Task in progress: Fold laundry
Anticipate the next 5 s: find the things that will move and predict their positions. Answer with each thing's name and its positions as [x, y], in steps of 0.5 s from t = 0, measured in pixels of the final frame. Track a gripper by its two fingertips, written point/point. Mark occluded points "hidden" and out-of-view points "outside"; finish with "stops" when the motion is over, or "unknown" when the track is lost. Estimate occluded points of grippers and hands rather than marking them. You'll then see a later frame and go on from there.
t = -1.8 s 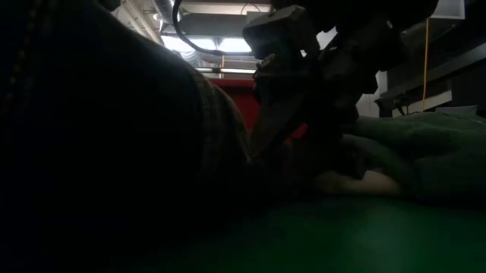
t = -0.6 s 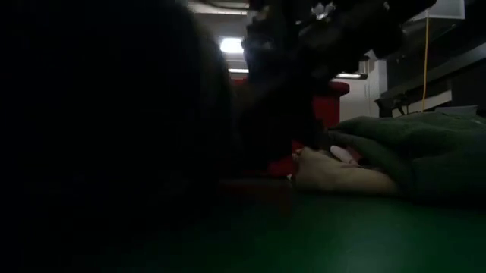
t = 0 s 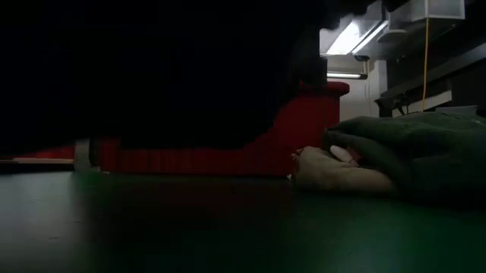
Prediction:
dark blue jeans: [148, 72] [205, 53] [220, 34] [272, 44] [321, 54] [365, 65] [392, 82] [395, 106] [395, 102] [395, 99] [397, 103]
green pants: [418, 155] [418, 155] [418, 155] [418, 155] [418, 156] [418, 157] [418, 160] [418, 167] stops
clear spray bottle: hidden [65, 125] [85, 136] [87, 137] stops
left gripper: outside outside outside outside [277, 55]/[284, 47] [315, 71]/[321, 61] [338, 89]/[344, 80] [338, 114]/[345, 105] [342, 123]/[349, 114] [338, 118]/[345, 106] [327, 122]/[339, 111]
right gripper: [247, 87]/[254, 99] [273, 34]/[279, 46] outside outside outside outside outside [456, 72]/[463, 83] [440, 76]/[448, 87] [433, 76]/[440, 87] [409, 81]/[419, 92]

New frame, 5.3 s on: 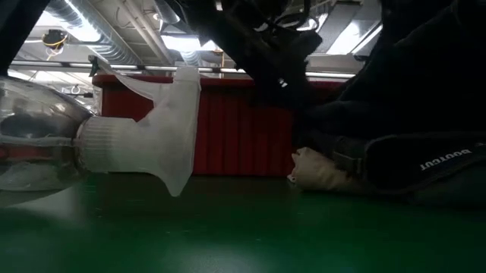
green pants: [418, 170] [418, 171] [418, 171] [418, 171] [418, 171] [417, 171] [416, 171] [415, 171] [410, 171] stops
beige pants: [361, 173] [360, 175] [359, 176] [359, 176] [359, 176] [359, 176] [357, 177] [356, 177] [349, 177] [345, 176] [345, 176]
left gripper: [320, 125]/[336, 114] [311, 97]/[323, 87] [319, 67]/[328, 56] [335, 85]/[349, 68] [336, 143]/[355, 118] [339, 150]/[358, 124] [342, 146]/[361, 121] [345, 141]/[364, 118] [343, 132]/[362, 111] [341, 124]/[360, 106] [341, 120]/[358, 105]
right gripper: [395, 83]/[406, 95] [369, 69]/[380, 83] [358, 48]/[366, 63] [376, 45]/[383, 59] [409, 75]/[420, 92] [417, 92]/[428, 111] [416, 95]/[427, 112] [414, 98]/[426, 113] [410, 96]/[421, 112] stops

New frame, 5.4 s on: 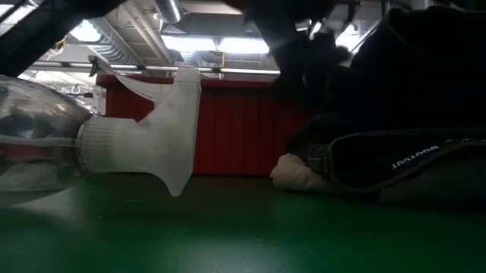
dark blue jeans: [395, 105] [395, 109] [395, 130] [392, 141] [394, 130] stops
left gripper: [340, 118]/[357, 105] [353, 83]/[364, 77] [364, 102]/[381, 91] [353, 116]/[372, 110] [297, 87]/[308, 82] [206, 88]/[218, 83] [238, 111]/[246, 101] [252, 116]/[259, 105] [254, 114]/[263, 103] [256, 112]/[266, 100] [258, 124]/[267, 112]
right gripper: [406, 95]/[418, 110] [414, 83]/[425, 99] outside outside outside outside outside outside outside outside outside

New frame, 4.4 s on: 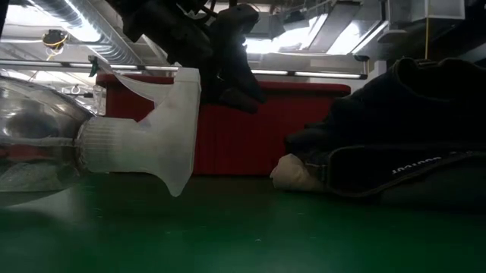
dark blue jeans: [395, 127] [393, 127] [392, 127] [387, 127] [383, 126] [378, 125] [376, 111] [373, 80] [358, 45] [347, 13] [334, 2]
green pants: [407, 177] [406, 177] [405, 177] [401, 177] [396, 176] [390, 176] [385, 170] [377, 153] [367, 116] [359, 53] [353, 14]
beige pants: [345, 176] [342, 176] [342, 176] [337, 176] [331, 177] [327, 176] [324, 173] [324, 164] [327, 147] [330, 112] [327, 74]
left gripper: [256, 111]/[266, 100] [257, 113]/[266, 101] [264, 167]/[274, 155] [269, 172]/[279, 158] [273, 177]/[283, 160] [273, 176]/[282, 160] [278, 167]/[285, 153] [287, 145]/[293, 129] [288, 101]/[294, 86] [286, 57]/[292, 44] [292, 19]/[296, 8]
right gripper: outside outside [463, 148]/[467, 171] [446, 150]/[451, 172] [430, 152]/[436, 173] [419, 152]/[425, 172] [414, 146]/[419, 163] [409, 124]/[413, 140] [400, 83]/[405, 98] [388, 47]/[392, 60] [372, 15]/[376, 27]

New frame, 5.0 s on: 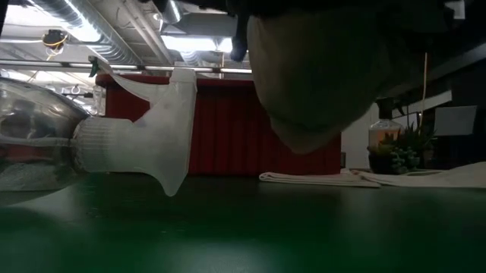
dark blue jeans: [334, 2] hidden hidden [255, 6] [229, 23] [227, 46] hidden hidden hidden hidden hidden
green pants: [353, 14] [327, 4] [296, 4] [256, 26] [230, 49] [229, 67] hidden hidden hidden hidden hidden
beige pants: [327, 74] [300, 42] [281, 44] [254, 59] [230, 67] hidden hidden hidden hidden hidden hidden
left gripper: [292, 19]/[296, 8] outside outside [236, 25]/[239, 17] [215, 51]/[217, 44] [213, 65]/[216, 59] [211, 85]/[215, 78] [209, 108]/[214, 100] [199, 105]/[209, 97] [187, 94]/[200, 89] [207, 91]/[216, 85]
right gripper: [372, 15]/[376, 27] [349, 2]/[353, 9] [315, 4]/[319, 11] [278, 26]/[281, 34] [249, 50]/[252, 57] [247, 64]/[250, 71] [247, 82]/[251, 89] [247, 102]/[252, 110] [252, 100]/[264, 109] [262, 94]/[275, 100] [249, 91]/[258, 97]

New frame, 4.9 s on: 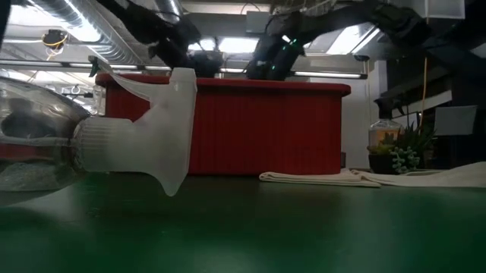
left gripper: [207, 91]/[216, 85] [207, 92]/[216, 86] [207, 92]/[216, 86] [204, 107]/[213, 101] [200, 112]/[209, 107] [205, 100]/[213, 95] [217, 101]/[225, 96] [220, 110]/[228, 105] outside outside outside
right gripper: [249, 91]/[258, 97] [248, 91]/[257, 97] [246, 91]/[255, 97] [246, 103]/[256, 109] [251, 107]/[260, 113] [260, 99]/[269, 105] [259, 102]/[268, 107] [254, 108]/[264, 114] outside outside outside

